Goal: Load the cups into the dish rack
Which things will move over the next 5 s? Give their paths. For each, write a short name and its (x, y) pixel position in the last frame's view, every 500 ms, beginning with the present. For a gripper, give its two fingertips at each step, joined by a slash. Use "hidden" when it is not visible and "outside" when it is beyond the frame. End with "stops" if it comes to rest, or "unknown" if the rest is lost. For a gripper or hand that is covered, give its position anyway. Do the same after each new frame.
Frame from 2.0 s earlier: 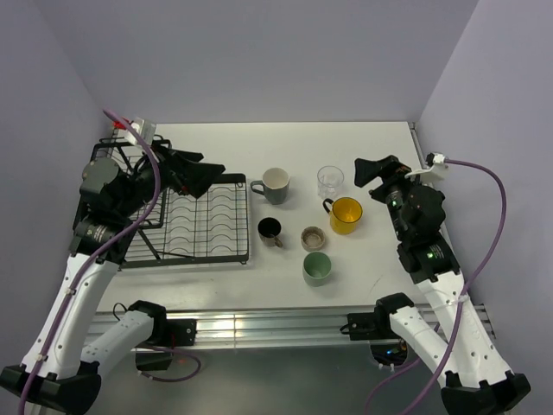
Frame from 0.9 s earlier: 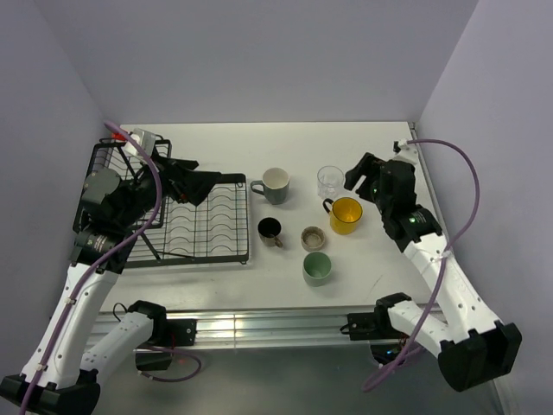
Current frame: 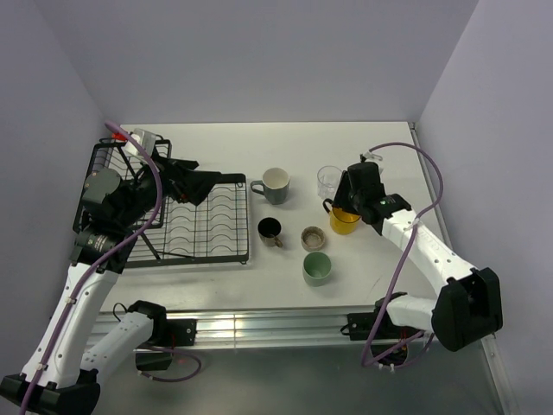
yellow mug with black handle: (345, 215) (343, 216) (345, 218) (346, 221) (346, 215) (321, 177) (281, 161) (280, 155) (278, 157) stops
robot's left gripper: (197, 162)/(220, 172) (197, 162)/(220, 172) (198, 163)/(221, 172) (198, 163)/(221, 172) (199, 163)/(222, 171) (218, 164)/(234, 171) (245, 166)/(259, 176) (249, 155)/(261, 171) (253, 157)/(263, 176) (260, 161)/(269, 178) (264, 159)/(272, 174)
robot's right gripper: (336, 200)/(350, 204) (332, 208)/(343, 210) (333, 216)/(337, 216) (337, 215)/(337, 215) (342, 210)/(342, 210) (319, 171)/(319, 171) (289, 156)/(289, 156) (292, 151)/(292, 151) (290, 153)/(290, 153) (288, 158)/(288, 158) (287, 158)/(286, 158)

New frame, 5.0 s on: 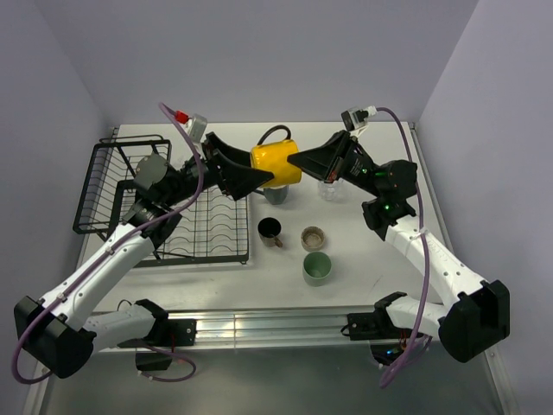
yellow mug with black handle: (276, 161) (277, 160) (263, 151) (249, 142) (236, 160) (222, 179) (209, 198) stops
robot's left gripper: (264, 159)/(273, 173) (264, 158)/(274, 172) (256, 165)/(271, 176) (227, 147)/(256, 147) (216, 174)/(245, 174) (204, 194)/(232, 192) (192, 203)/(218, 193) (194, 202)/(214, 185) (195, 201)/(212, 182) (195, 203)/(212, 184) (194, 204)/(213, 186)
robot's right gripper: (287, 157)/(287, 157) (287, 154)/(285, 154) (289, 156)/(291, 158) (311, 161)/(320, 166) (312, 173)/(323, 178) (310, 176)/(321, 180) stops

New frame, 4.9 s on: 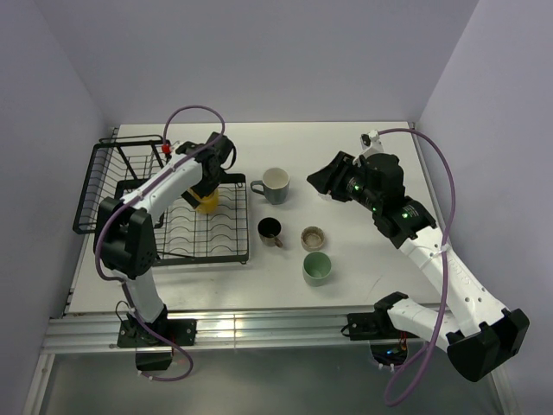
yellow mug with black handle: (205, 196) (207, 197) (215, 199) (216, 199) (217, 198) (213, 199) (213, 199) (213, 199) (213, 199) (196, 200) (188, 201)
robot's left gripper: (194, 204)/(212, 186) (193, 205)/(213, 187) (204, 206)/(225, 190) (205, 204)/(226, 189) (204, 203)/(226, 187) (201, 203)/(225, 187) (204, 198)/(229, 184) (233, 189)/(236, 188) (232, 201)/(232, 201) (213, 200)/(213, 200) (203, 199)/(203, 199)
robot's right gripper: (308, 177)/(319, 181) (309, 177)/(320, 181) (309, 177)/(320, 181) (309, 178)/(320, 182) (308, 178)/(321, 182) (307, 178)/(322, 182) (307, 178)/(322, 182) (309, 179)/(323, 184) (310, 180)/(325, 185) (306, 181)/(321, 186) (300, 188)/(315, 192)

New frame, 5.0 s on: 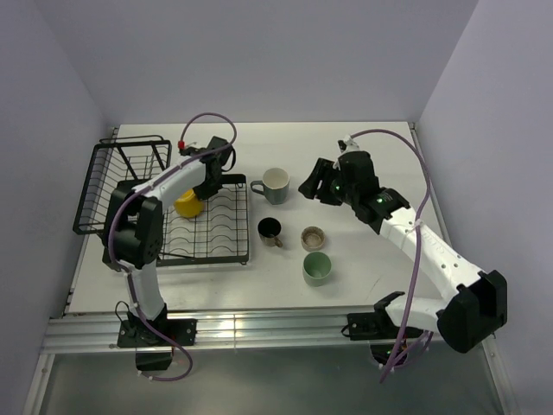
grey-blue mug with cream interior: (274, 186) (274, 186) (274, 186) (274, 186) (274, 186) (274, 186) (274, 186) (274, 187) (276, 188) (299, 159) (288, 173)
robot's left gripper: (203, 199)/(203, 199) (198, 198)/(198, 198) (212, 187)/(224, 184) (210, 163)/(236, 157) (203, 149)/(230, 145) (199, 152)/(226, 147) (200, 155)/(227, 151) (201, 157)/(228, 153) (202, 158)/(229, 153) (216, 160)/(242, 156) (248, 161)/(269, 163)
robot's right gripper: (300, 188)/(315, 192) (294, 192)/(310, 194) (287, 186)/(305, 186) (270, 179)/(286, 177) (254, 175)/(269, 172) (259, 181)/(272, 179) (263, 188)/(274, 184) (265, 191)/(271, 189) (267, 189)/(267, 189) (293, 156)/(293, 156) (293, 170)/(293, 170)

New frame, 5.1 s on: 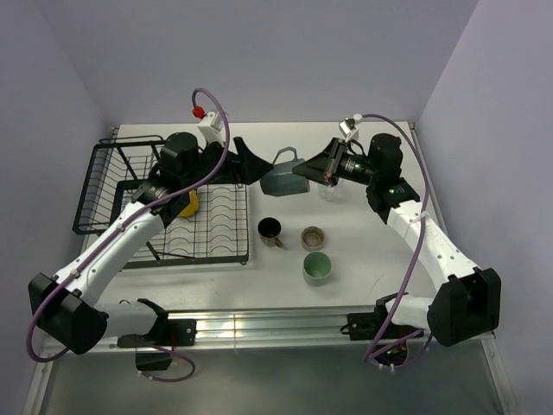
grey-blue mug with cream interior: (285, 176) (284, 171) (282, 168) (282, 170) (282, 170) (282, 171) (280, 171) (272, 161) (249, 161) (228, 177) (216, 190)
robot's left gripper: (251, 162)/(271, 166) (268, 168)/(280, 181) (273, 176)/(280, 188) (270, 171)/(278, 182) (271, 171)/(278, 180) (271, 174)/(279, 181) (267, 175)/(277, 179) (256, 166)/(270, 167) (230, 165)/(254, 162) (207, 178)/(234, 177) (200, 188)/(227, 189)
robot's right gripper: (294, 169)/(294, 169) (295, 164)/(295, 164) (297, 163)/(297, 163) (297, 165)/(297, 165) (297, 164)/(297, 164) (299, 164)/(298, 166) (299, 161)/(300, 165) (309, 158)/(316, 162) (318, 165)/(327, 170) stops

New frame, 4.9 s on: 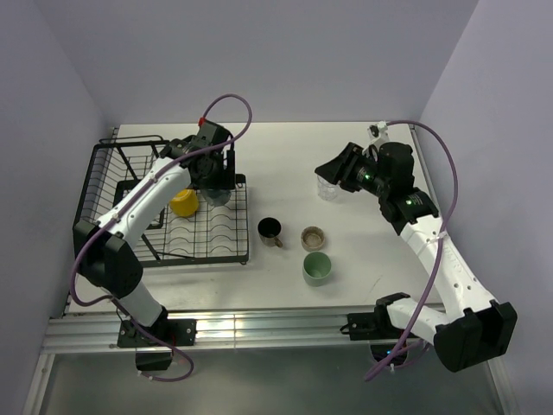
grey-blue mug with cream interior: (217, 188) (214, 198) (212, 201) (211, 204) (211, 204) (210, 203) (210, 201) stops
robot's left gripper: (200, 187)/(227, 188) (198, 196)/(225, 198) (196, 200)/(222, 200) (197, 200)/(223, 201) (198, 199)/(223, 199) (196, 197)/(222, 198) (196, 196)/(222, 197) (196, 195)/(222, 196) (194, 196)/(223, 196) (192, 186)/(223, 186) (202, 173)/(233, 175)

